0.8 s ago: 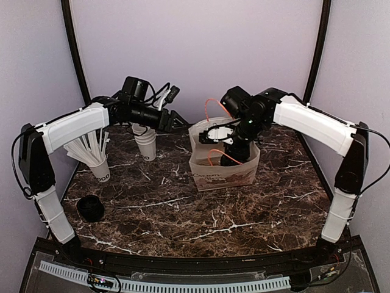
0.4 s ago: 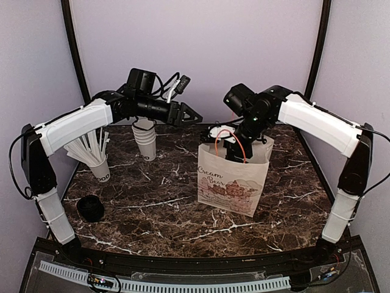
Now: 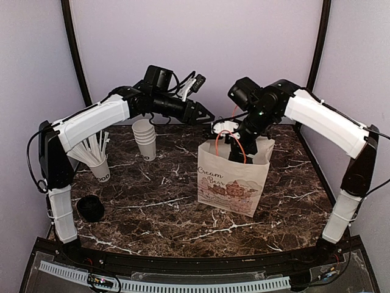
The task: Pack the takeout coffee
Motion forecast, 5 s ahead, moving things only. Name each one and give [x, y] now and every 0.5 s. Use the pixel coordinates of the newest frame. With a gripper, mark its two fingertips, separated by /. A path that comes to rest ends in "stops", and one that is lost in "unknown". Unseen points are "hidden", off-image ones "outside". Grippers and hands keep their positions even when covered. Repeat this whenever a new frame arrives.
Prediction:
paper bag with orange handles: [234, 175] [234, 186] [234, 198] [234, 207] [232, 205] [222, 190] [206, 168] [210, 192] [214, 209] [211, 199] [210, 198]
coffee cup with black lid: hidden hidden hidden hidden hidden hidden [211, 171] [220, 200] [224, 216] hidden hidden
brown cardboard cup carrier: hidden hidden hidden hidden hidden hidden [199, 176] [206, 202] [210, 216] hidden hidden
robot's left gripper: [206, 115]/[214, 119] [220, 117]/[225, 121] [221, 118]/[226, 123] [224, 126]/[226, 139] [229, 161]/[231, 168] [220, 153]/[220, 154] [194, 141]/[195, 142] [202, 162]/[202, 163] [207, 187]/[207, 189] [200, 168]/[201, 169] [201, 177]/[201, 178]
robot's right gripper: [229, 168]/[228, 142] [247, 128]/[248, 98] [257, 127]/[259, 100] [275, 156]/[278, 133] [271, 160]/[275, 140] [268, 155]/[274, 135] [263, 158]/[272, 140] [261, 165]/[269, 148] [260, 167]/[268, 151] stops

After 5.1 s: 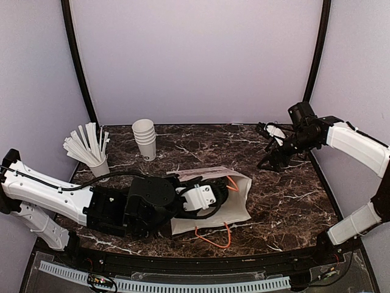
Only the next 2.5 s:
paper bag with orange handles: [210, 199] [203, 179] [197, 162] [194, 159] stops
robot's left gripper: [201, 177]/[201, 179] [192, 149]/[193, 150] [183, 130]/[190, 136] [170, 113]/[186, 126] [138, 107]/[161, 119] [117, 118]/[141, 122]
robot's right gripper: [259, 166]/[267, 150] [258, 167]/[266, 151] [258, 165]/[265, 149] [257, 153]/[264, 137] [260, 142]/[270, 128] [281, 111]/[300, 107]

